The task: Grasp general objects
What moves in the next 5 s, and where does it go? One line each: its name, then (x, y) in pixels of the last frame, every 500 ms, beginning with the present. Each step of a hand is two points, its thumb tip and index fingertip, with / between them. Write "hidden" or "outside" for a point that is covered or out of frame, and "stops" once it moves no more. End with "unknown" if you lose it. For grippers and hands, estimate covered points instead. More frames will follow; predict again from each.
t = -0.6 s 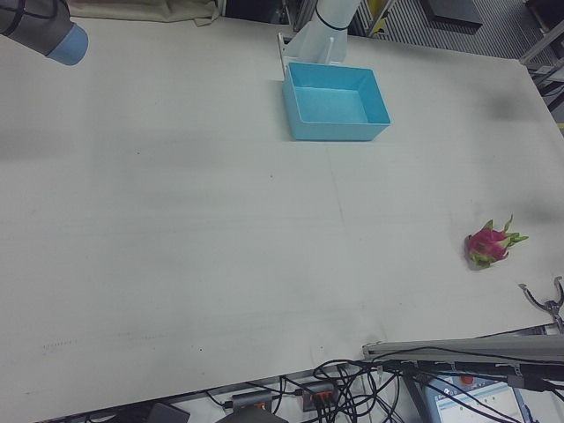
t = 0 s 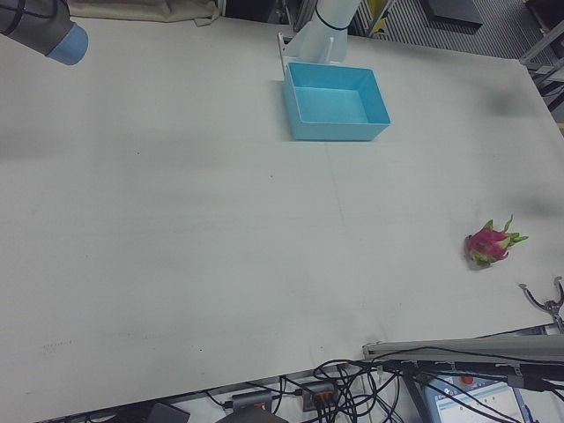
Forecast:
white five-fingered robot hand: outside outside outside outside (509, 197)/(551, 240) (495, 201)/(523, 245) (481, 205)/(497, 251) (471, 210)/(483, 256) (466, 213)/(475, 260) (471, 213)/(481, 262) (476, 215)/(487, 264)

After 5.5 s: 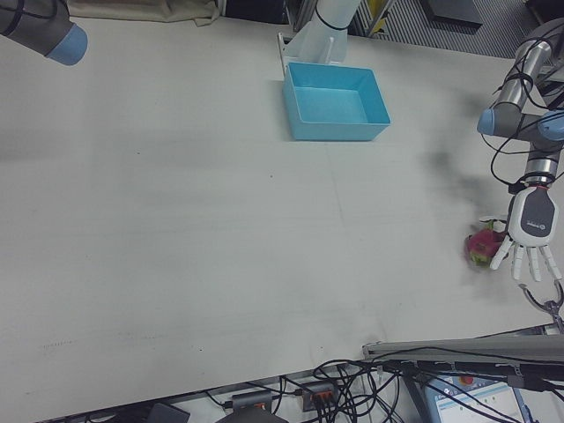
pink dragon fruit: (489, 245) (488, 244) (489, 242) (491, 240) (490, 233) (474, 214) (446, 186) (398, 129) (361, 91) (345, 79) (343, 85)
white five-fingered robot hand: (480, 219)/(493, 267) (478, 222)/(493, 268) (477, 225)/(492, 267) (477, 227)/(492, 264) (477, 220)/(489, 256) (464, 198)/(467, 236) (441, 167)/(428, 208) (399, 111)/(374, 146) (368, 73)/(335, 103) (358, 56)/(318, 86) (362, 52)/(315, 86)

